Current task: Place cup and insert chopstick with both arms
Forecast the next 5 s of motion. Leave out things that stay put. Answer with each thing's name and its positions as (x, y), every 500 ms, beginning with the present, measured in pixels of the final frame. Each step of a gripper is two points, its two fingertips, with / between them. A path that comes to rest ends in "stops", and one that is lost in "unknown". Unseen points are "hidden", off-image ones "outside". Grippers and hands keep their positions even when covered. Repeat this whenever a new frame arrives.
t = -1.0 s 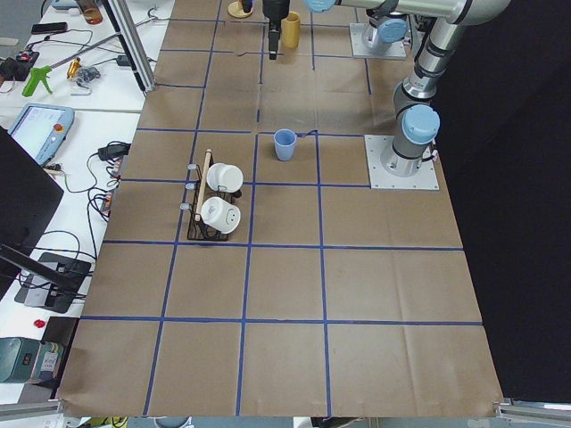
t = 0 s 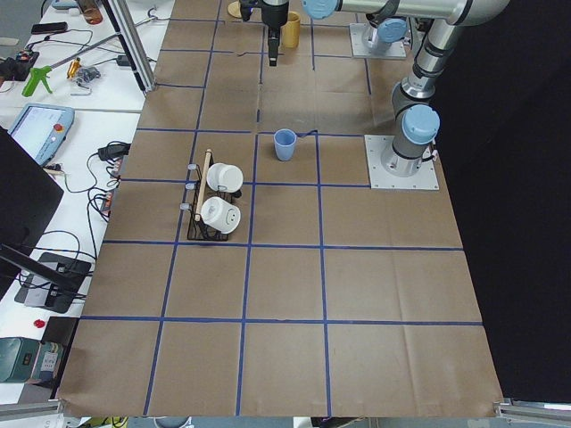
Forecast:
light blue cup: (285, 144) (285, 144) (282, 141) (278, 136) (274, 130) (270, 114) (266, 96) (262, 79) stops
left gripper: outside outside outside outside (277, 10)/(277, 8) outside outside outside outside outside (237, 6)/(237, 5)
right gripper: (273, 66)/(273, 62) (276, 103)/(276, 99) (276, 118)/(276, 114) (275, 120)/(275, 116) (273, 121)/(273, 117) (269, 106)/(269, 102) (265, 88)/(265, 84) (262, 71)/(262, 68) (267, 68)/(267, 64) (271, 65)/(271, 61) (275, 62)/(275, 59)

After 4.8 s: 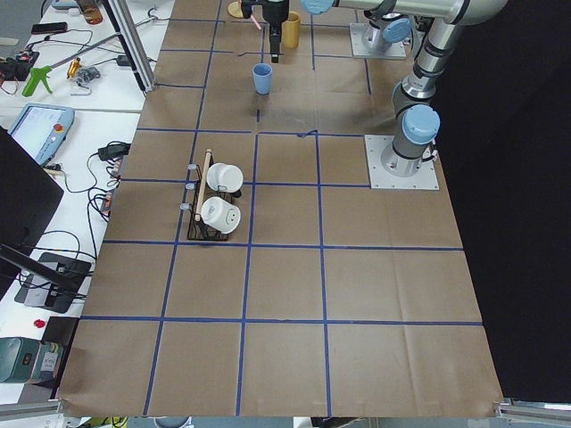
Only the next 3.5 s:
pink chopstick: (249, 12) (245, 33) (244, 49) (247, 55) (250, 60) (253, 65) stops
left gripper: (239, 1)/(239, 0) (231, 16)/(231, 15) (226, 26)/(226, 24) (228, 20)/(228, 18) (231, 15)/(231, 12) (234, 10)/(234, 7) outside outside

